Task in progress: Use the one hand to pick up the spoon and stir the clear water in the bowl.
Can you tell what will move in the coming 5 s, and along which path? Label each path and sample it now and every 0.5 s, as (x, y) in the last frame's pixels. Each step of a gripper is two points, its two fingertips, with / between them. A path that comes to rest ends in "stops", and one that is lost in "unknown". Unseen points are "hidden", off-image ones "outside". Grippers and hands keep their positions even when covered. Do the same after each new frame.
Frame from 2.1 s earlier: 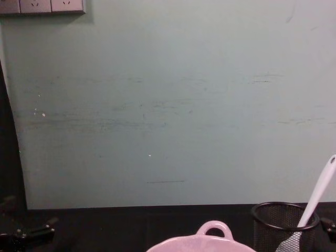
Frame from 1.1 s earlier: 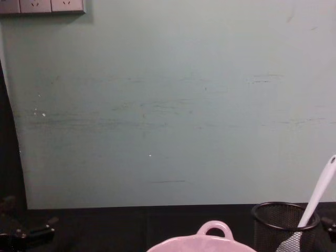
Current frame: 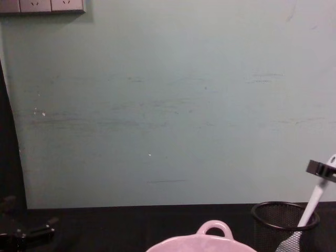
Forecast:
white silicone spatula spoon: (306, 217) (306, 217) (306, 216) (305, 203) (291, 151) (286, 131) (251, 140) (217, 148) (196, 162) (198, 184) (200, 206)
robot's right gripper: (310, 166)/outside (306, 161)/(329, 175) (314, 168)/(323, 173) (314, 148)/(319, 150) (289, 92)/(294, 92) (279, 75)/(284, 75) (280, 76)/(285, 76) (237, 78)/(241, 77) (167, 121)/(172, 120) (160, 153)/(165, 151) (180, 154)/(185, 153)

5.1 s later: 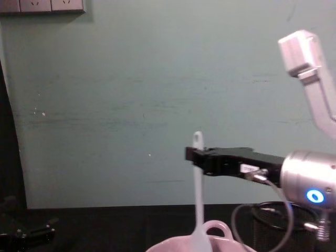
white silicone spatula spoon: (200, 210) (208, 217) (183, 225) (173, 218) (210, 210) (205, 225) (166, 228) (181, 218) (210, 217) (204, 223) (164, 226)
robot's right gripper: (191, 152)/(196, 151) (213, 154)/(218, 153) (159, 164)/(165, 163) (150, 157)/(155, 156) (201, 152)/(206, 151) (199, 162)/(204, 161) (142, 165)/(148, 163) (156, 156)/(162, 155) (210, 154)/(215, 153) (192, 164)/(197, 162) (149, 161)/(155, 160)

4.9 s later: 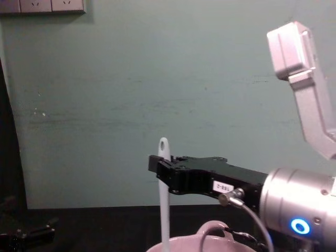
white silicone spatula spoon: (165, 228) (178, 217) (212, 214) (199, 220) (157, 222) (186, 211) (212, 214) (185, 225) (169, 214) (208, 211) (210, 223)
robot's right gripper: (153, 161)/(159, 160) (158, 156)/(163, 155) (211, 154)/(216, 153) (184, 164)/(190, 163) (133, 160)/(139, 158) (175, 148)/(180, 147) (201, 156)/(206, 155) (163, 159)/(169, 157) (150, 154)/(155, 153) (203, 150)/(208, 148) (200, 162)/(205, 160)

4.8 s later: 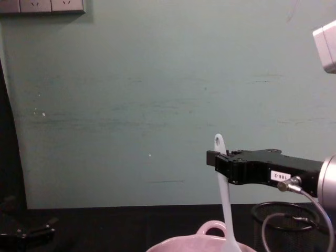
white silicone spatula spoon: (227, 217) (184, 233) (182, 223) (199, 213) (218, 223) (172, 223) (177, 207) (225, 170) (274, 133) (292, 159) (289, 189)
robot's right gripper: (211, 156)/(216, 155) (166, 167)/(171, 165) (144, 164)/(149, 163) (190, 152)/(195, 150) (200, 160)/(205, 159) (157, 157)/(163, 156) (164, 139)/(170, 137) (221, 63)/(227, 63) (271, 60)/(276, 60) (289, 99)/(294, 100) (290, 129)/(295, 130)

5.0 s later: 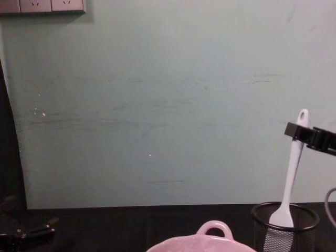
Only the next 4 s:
white silicone spatula spoon: (289, 189) (287, 205) (294, 215) (304, 216) stops
robot's right gripper: (290, 129)/(295, 130) (294, 146)/(298, 148) (300, 159)/(304, 160) (313, 167)/(328, 173) (312, 178)/outside (332, 194)/outside outside outside outside

